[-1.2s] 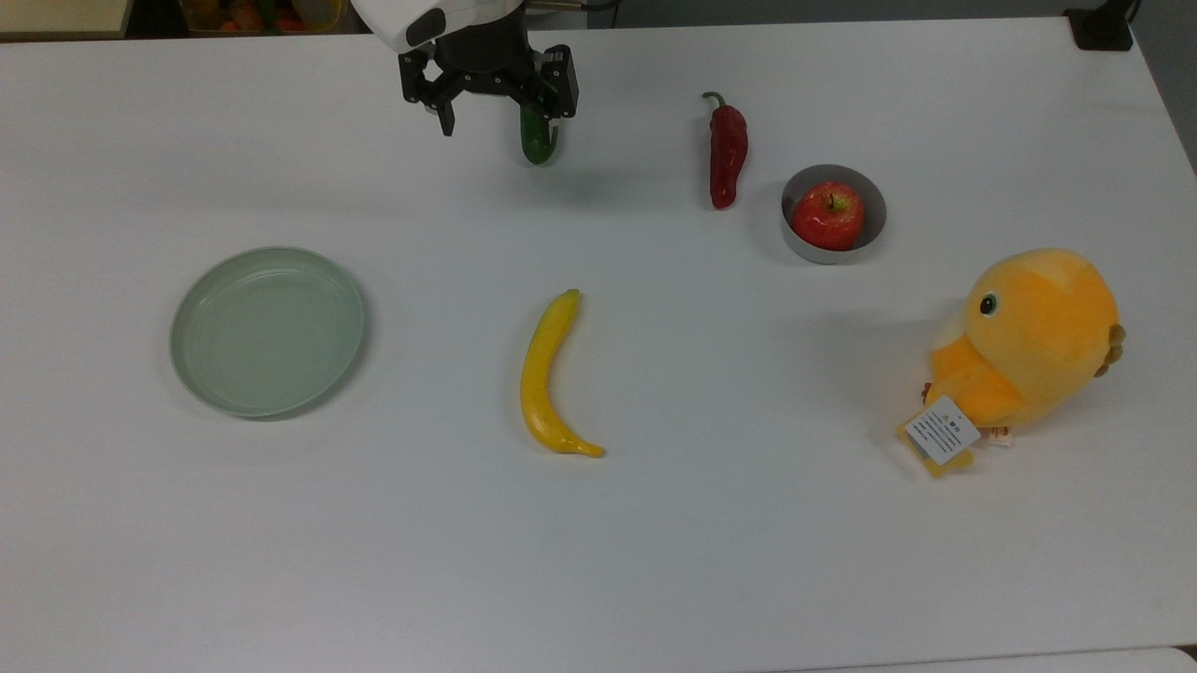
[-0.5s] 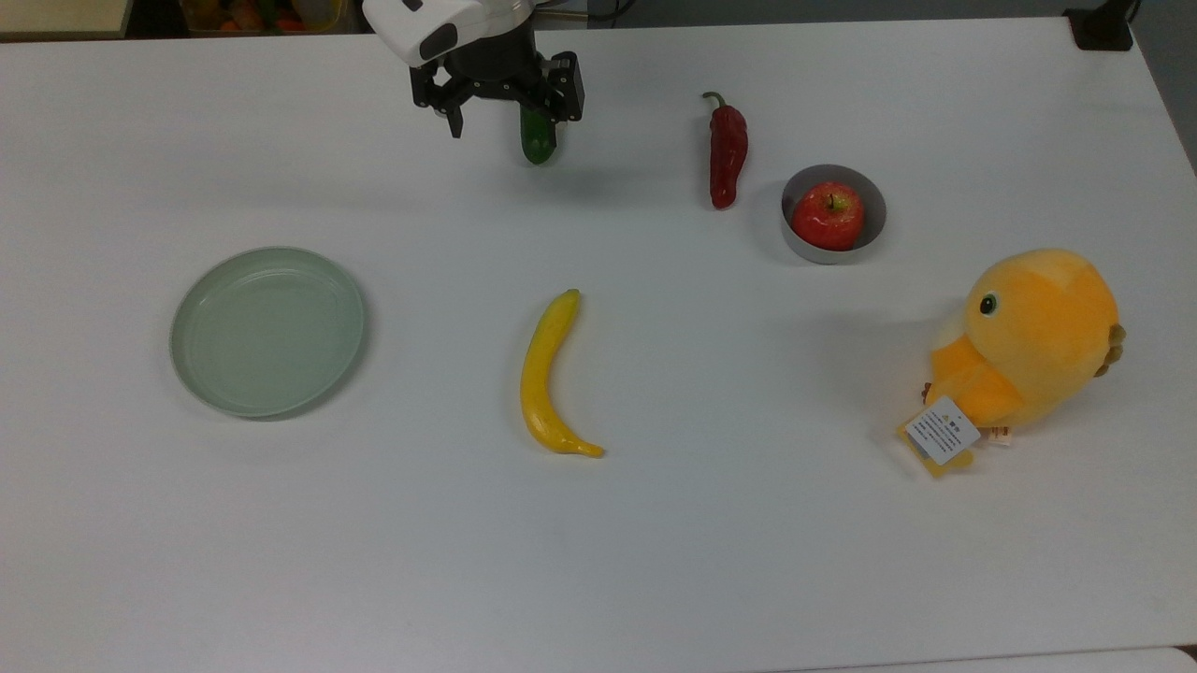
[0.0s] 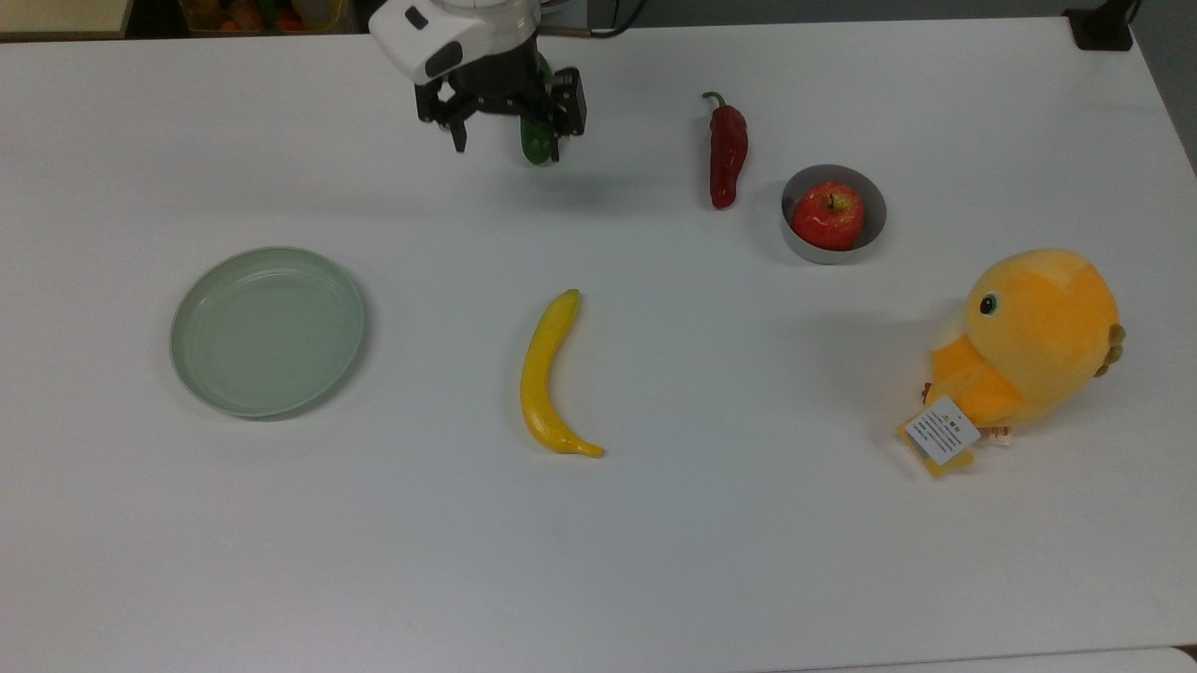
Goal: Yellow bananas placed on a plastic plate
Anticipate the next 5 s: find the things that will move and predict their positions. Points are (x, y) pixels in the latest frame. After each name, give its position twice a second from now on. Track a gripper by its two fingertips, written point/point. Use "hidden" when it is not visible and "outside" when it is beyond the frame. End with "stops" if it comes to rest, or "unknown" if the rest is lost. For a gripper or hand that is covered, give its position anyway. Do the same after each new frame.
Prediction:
yellow banana: (542, 378) (542, 378) (542, 378) (542, 378) (539, 379) (526, 386) (510, 380) (428, 356) (325, 328) (274, 313) (275, 321)
gripper: (466, 148)/(552, 155) (476, 229)/(560, 239) (472, 291)/(551, 314) (494, 334)/(568, 362) (502, 347)/(554, 367) (518, 362)/(540, 371) (510, 362)/(534, 371) (418, 335)/(444, 343) (320, 307)/(345, 315) (268, 288)/(292, 297) (248, 274)/(319, 301)

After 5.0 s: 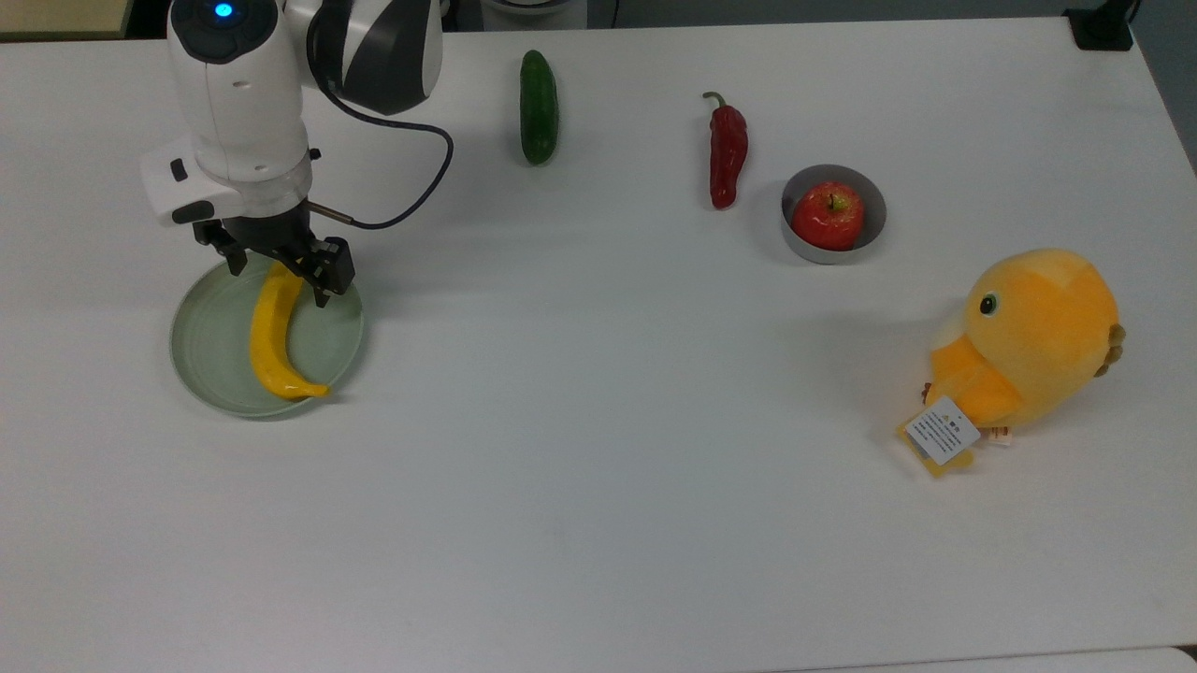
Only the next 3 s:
gripper: (246, 273)/(321, 301) (244, 239)/(323, 269) (324, 194)/(410, 218) (453, 155)/(544, 170) (495, 134)/(586, 144) (510, 127)/(601, 134) (501, 126)/(593, 134)

